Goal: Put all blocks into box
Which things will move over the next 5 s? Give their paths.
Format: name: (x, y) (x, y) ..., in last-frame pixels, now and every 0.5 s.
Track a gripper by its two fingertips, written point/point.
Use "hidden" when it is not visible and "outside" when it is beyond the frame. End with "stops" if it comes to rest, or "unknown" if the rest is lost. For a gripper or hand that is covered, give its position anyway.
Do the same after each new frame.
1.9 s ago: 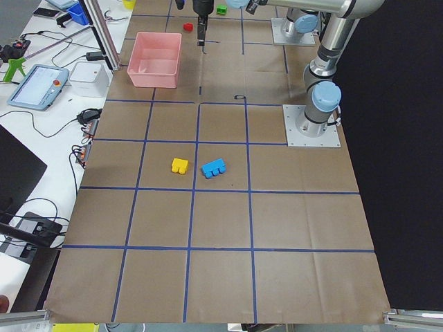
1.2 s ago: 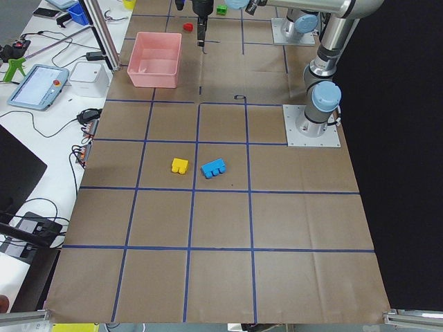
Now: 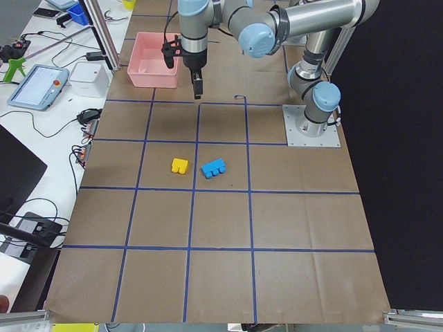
robot's left gripper: (198, 101)/(194, 83) (207, 132)/(202, 113) (218, 139)/(205, 123) (218, 150)/(202, 136) (214, 166)/(199, 153) (214, 171)/(200, 159) (212, 173)/(198, 161) (215, 174)/(201, 162) (217, 175)/(205, 163) stops
robot's right gripper: outside outside outside outside outside outside (223, 3)/outside (224, 7)/outside (224, 11)/(224, 3) stops

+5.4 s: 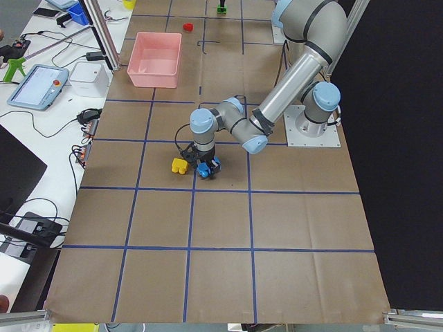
blue block: (208, 167) (194, 149) (179, 131) (164, 112) (157, 95) (156, 82) (155, 70) (152, 68) (150, 69) (148, 70) hidden
green block: (221, 10) (207, 11) (192, 11) (177, 12) hidden hidden (165, 62) (165, 62) (165, 62) (165, 62) hidden
robot's left gripper: (213, 173)/(204, 165) (202, 164)/(194, 154) (182, 144)/(176, 133) (165, 120)/(162, 109) (156, 101)/(156, 91) (156, 89)/(157, 80) (154, 76)/(155, 67) (143, 64)/(145, 55) (144, 61)/(145, 53) (148, 61)/(148, 50) (145, 68)/(145, 55)
robot's right gripper: (223, 10)/(223, 4) outside outside (179, 12)/(176, 9) (169, 33)/(165, 30) (166, 34)/(161, 30) (163, 16)/(159, 10) (171, 2)/outside (182, 16)/(181, 7) (189, 25)/(190, 15) (189, 26)/(191, 17)

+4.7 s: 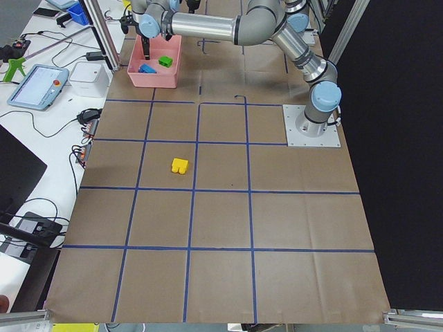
yellow block: (180, 166) (180, 166) (180, 166) (180, 166) (180, 166) (180, 166) (180, 166) (180, 166) (178, 165) (175, 164) (167, 136)
red block: hidden hidden (187, 26) (186, 21) (179, 9) (167, 14) (157, 34) (155, 60) (159, 69) stops
robot's left gripper: (148, 60)/(147, 49) (146, 77)/(146, 64) (156, 111)/(159, 95) (160, 141)/(166, 123) (162, 161)/(171, 145) (167, 166)/(175, 150) (169, 169)/(177, 153) (176, 174)/(183, 158) (178, 173)/(184, 159) (174, 171)/(179, 160) (157, 150)/(163, 139)
robot's right gripper: (189, 25)/(191, 16) (189, 27)/(191, 17) (190, 28)/(192, 20) (188, 23)/(189, 19) (183, 7)/(184, 4) (170, 15)/(169, 12) (155, 41)/(153, 39) (156, 46)/(153, 43) (161, 38)/(157, 32) (184, 5)/outside outside

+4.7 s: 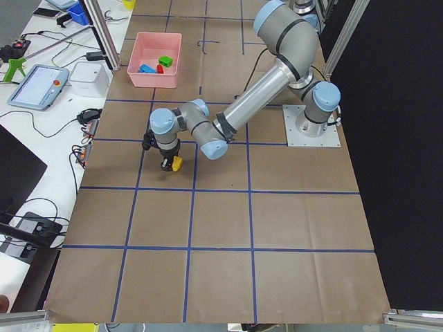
yellow block: (174, 163) (164, 121) (153, 79) (147, 48) (154, 53) (158, 65) (161, 69) (163, 72) stops
robot's left gripper: (170, 168)/(175, 157) (149, 135)/(155, 124) (138, 80)/(141, 69) (148, 50)/(149, 41) (155, 58)/(156, 50) (155, 61)/(156, 50) (150, 56)/(152, 43) (160, 58)/(162, 44) (186, 62)/(188, 48) (198, 56)/(199, 42) (200, 55)/(201, 41)

